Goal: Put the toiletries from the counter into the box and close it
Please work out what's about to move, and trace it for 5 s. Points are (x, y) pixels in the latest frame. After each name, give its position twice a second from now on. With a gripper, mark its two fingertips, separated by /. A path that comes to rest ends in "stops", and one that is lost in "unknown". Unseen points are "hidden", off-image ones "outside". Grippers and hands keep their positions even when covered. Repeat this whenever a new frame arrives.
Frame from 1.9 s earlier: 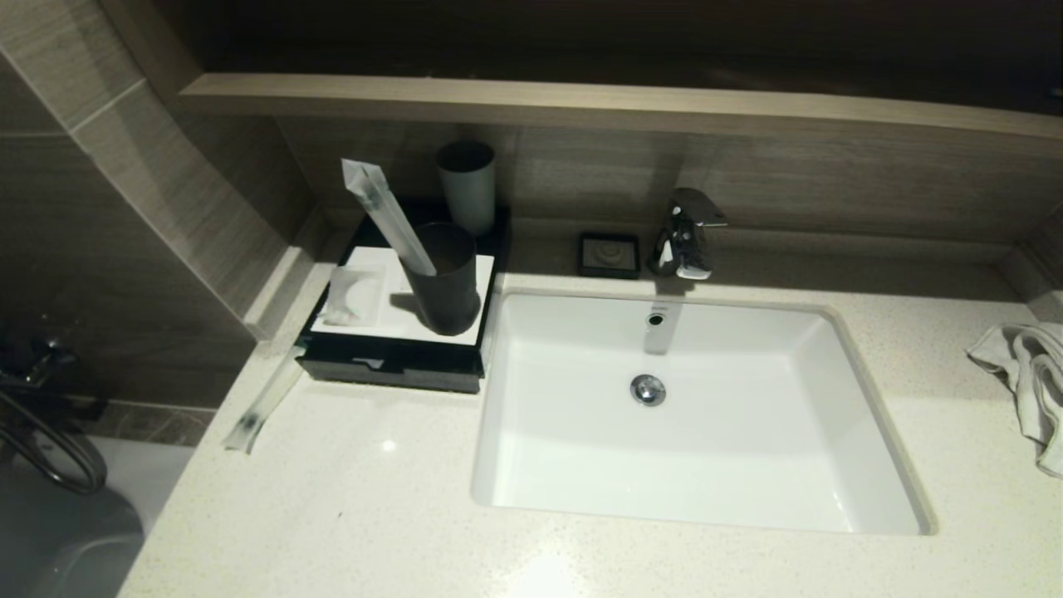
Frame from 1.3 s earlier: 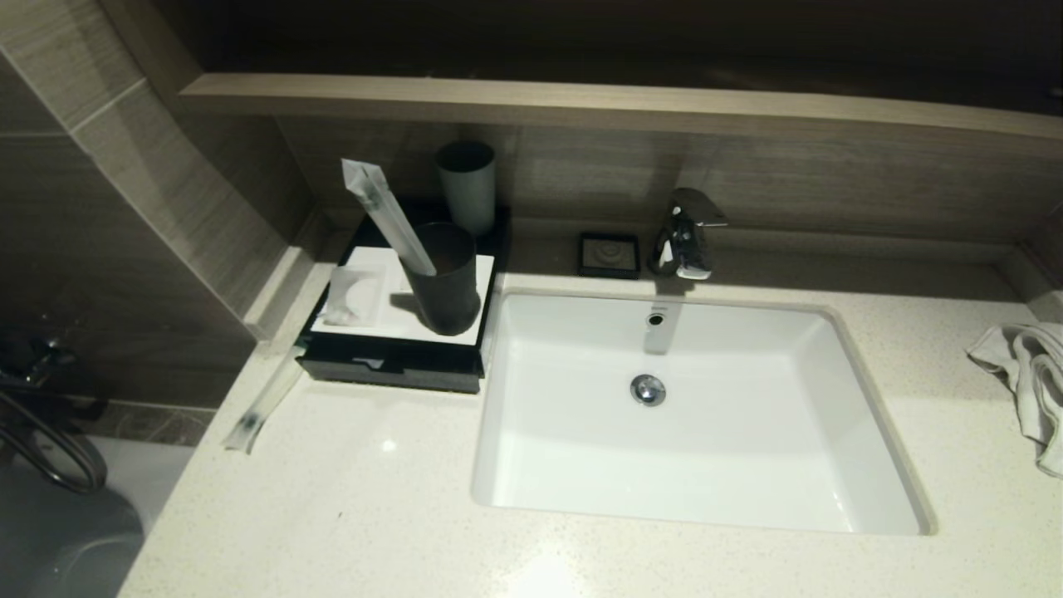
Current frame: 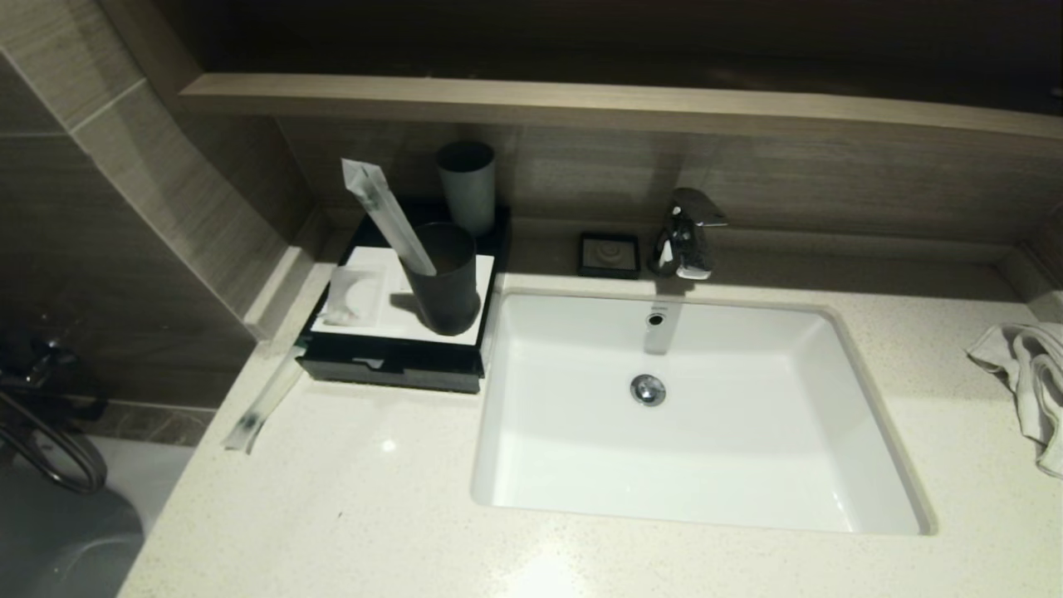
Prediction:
robot's left gripper: outside outside (170, 361)/(172, 361) (282, 386)/(284, 386) (343, 382)/(346, 383) (372, 382)/(374, 383) (385, 370)/(387, 370) (391, 367)/(393, 367) stops

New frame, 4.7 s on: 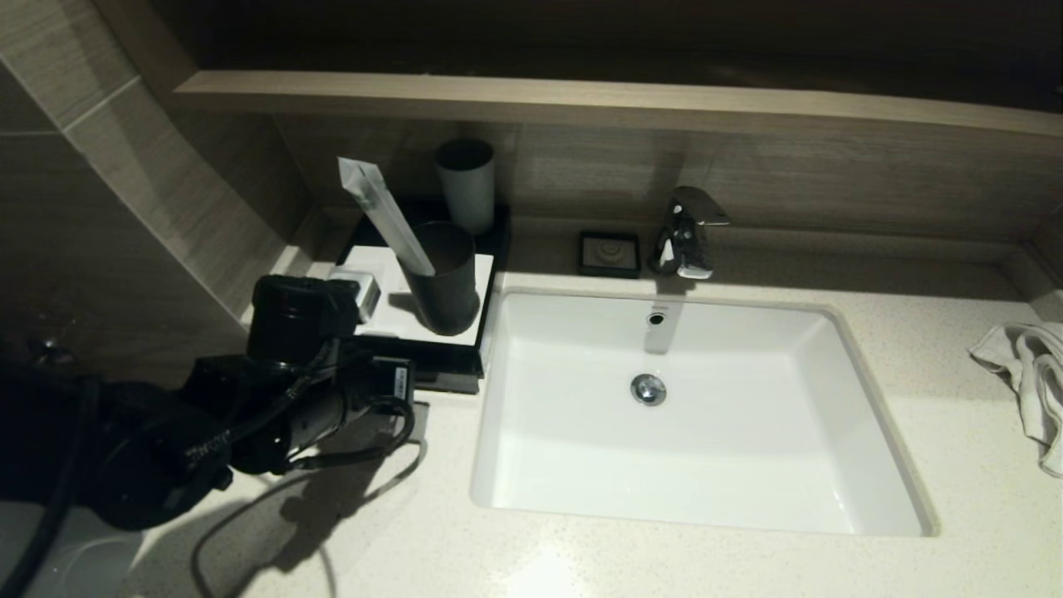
black box drawer: (395, 337) (395, 338) (389, 354) (387, 358) (385, 362) (385, 362) (385, 363) (381, 372) (378, 381) (374, 391) (368, 404)
toiletry packet with green label: hidden hidden hidden hidden (375, 355) (375, 355) (375, 357) (372, 367) (369, 377) (365, 389) (360, 404)
robot's left gripper: (393, 365)/(395, 365) (393, 366)/(395, 366) (386, 382)/(388, 382) (370, 392)/(372, 393) (351, 415)/(353, 416) (355, 389)/(358, 389) (373, 396)/(375, 397) (384, 399)/(386, 400) (377, 412)/(379, 413) (355, 439)/(357, 439) (335, 463)/(337, 463)

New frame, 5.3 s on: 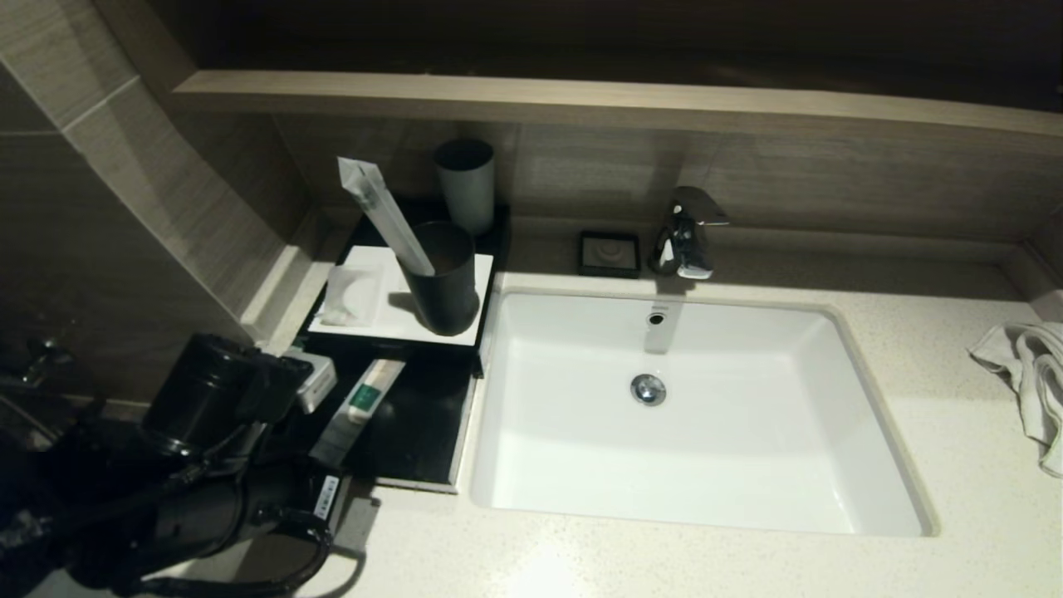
robot's left gripper: (328, 470)/(330, 471) (329, 422)/(331, 423) (342, 263)/(345, 263) (311, 184)/(314, 183) (275, 184)/(278, 184) (306, 187)/(309, 187) (295, 180)/(346, 179) (292, 173)/(385, 166) (313, 174)/(424, 168) (314, 178)/(428, 163) (318, 179)/(431, 157)

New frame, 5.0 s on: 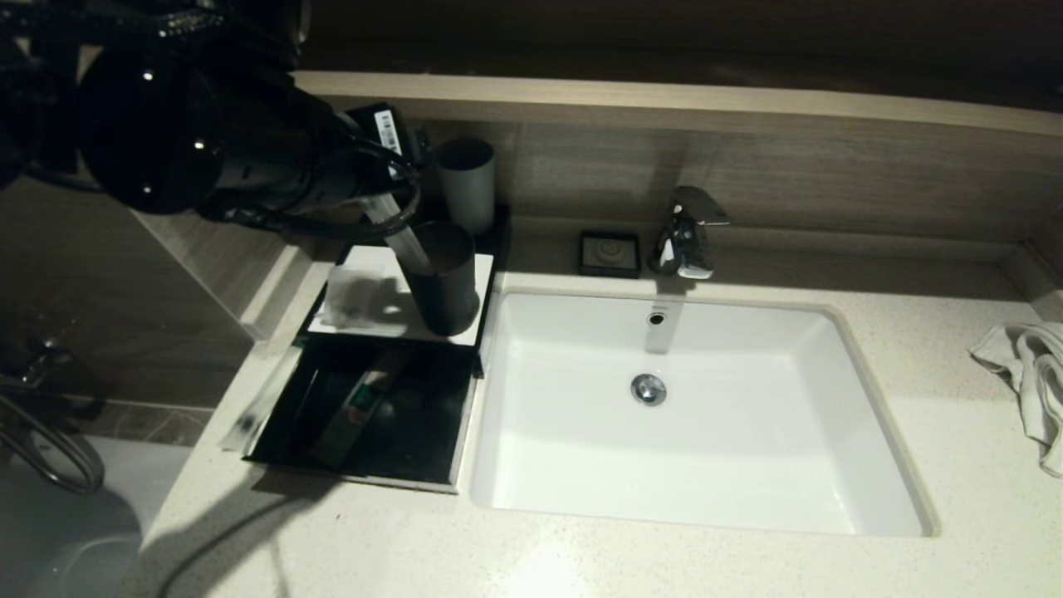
long wrapped toothbrush: (400, 234) (405, 239) (405, 230) (405, 220) (401, 204) (390, 175) (373, 147) (348, 125) (320, 105) (289, 90) (213, 141)
robot's left gripper: (318, 179)/(431, 157) (354, 179)/(395, 170) (372, 170)/(376, 169) (366, 148)/(370, 147) (359, 130)/(363, 129) (346, 98)/(350, 96) (328, 70)/(333, 69) (302, 35)/(307, 33) (272, 1)/outside outside (96, 5)/(102, 2)

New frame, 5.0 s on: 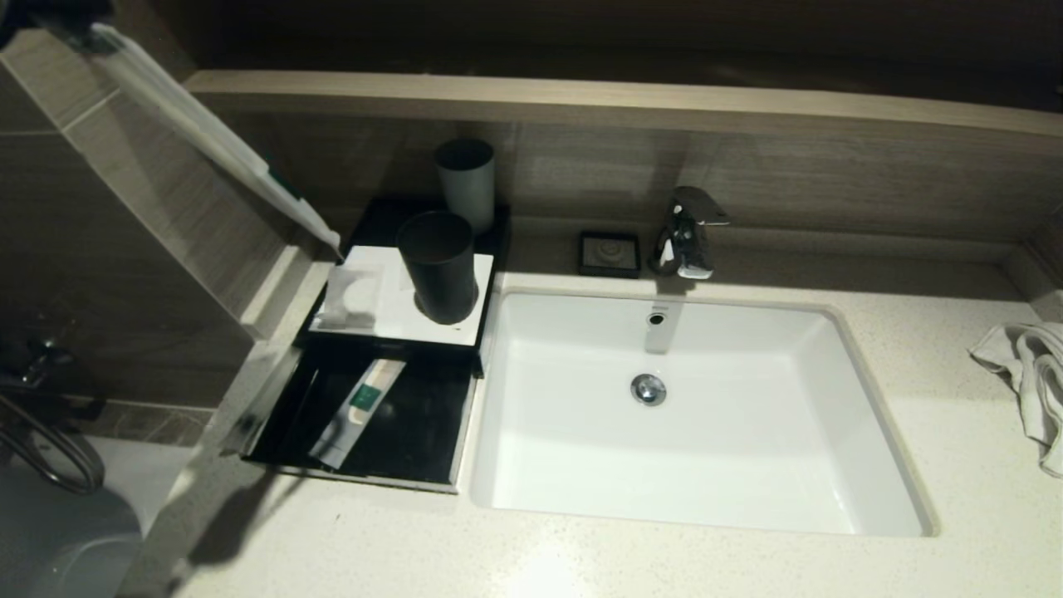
long wrapped toothbrush: (213, 141) (184, 264) (200, 321) (230, 343) (246, 357) (261, 350) (275, 345) (287, 342) (298, 343) (306, 352) (314, 359)
robot's left gripper: (96, 5)/(102, 2) (70, 177)/(75, 176) (122, 253)/(127, 252) (151, 271)/(156, 269) (171, 317)/(175, 316) (196, 309)/(200, 308) (224, 304)/(228, 303) (238, 310)/(242, 309) (250, 307)/(254, 306) (255, 322)/(259, 321) (258, 332)/(262, 331)

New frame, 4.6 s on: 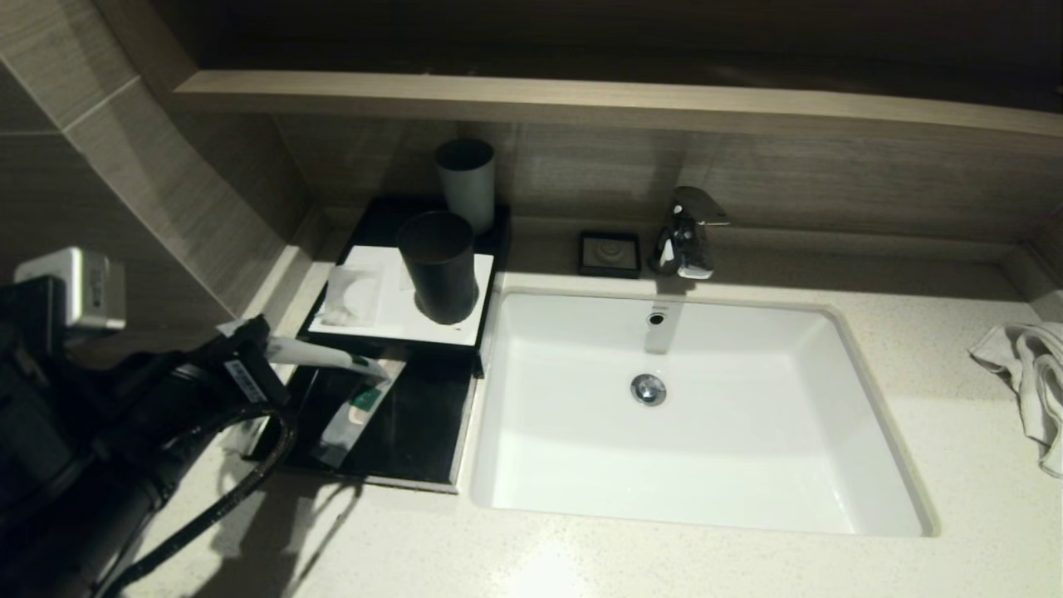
long wrapped toothbrush: (307, 354) (315, 360) (313, 367) (311, 375) (309, 382) (305, 377) (304, 375) (314, 390) (325, 408) (335, 426) (339, 432)
robot's left gripper: (255, 323)/(259, 323) (259, 335)/(263, 334) (259, 348)/(262, 348) (255, 358)/(259, 358) (251, 368)/(254, 368) (244, 354)/(247, 354) (255, 358)/(258, 358) (263, 368)/(266, 368) (265, 375)/(269, 375) (255, 376)/(292, 381) (239, 379)/(325, 392)

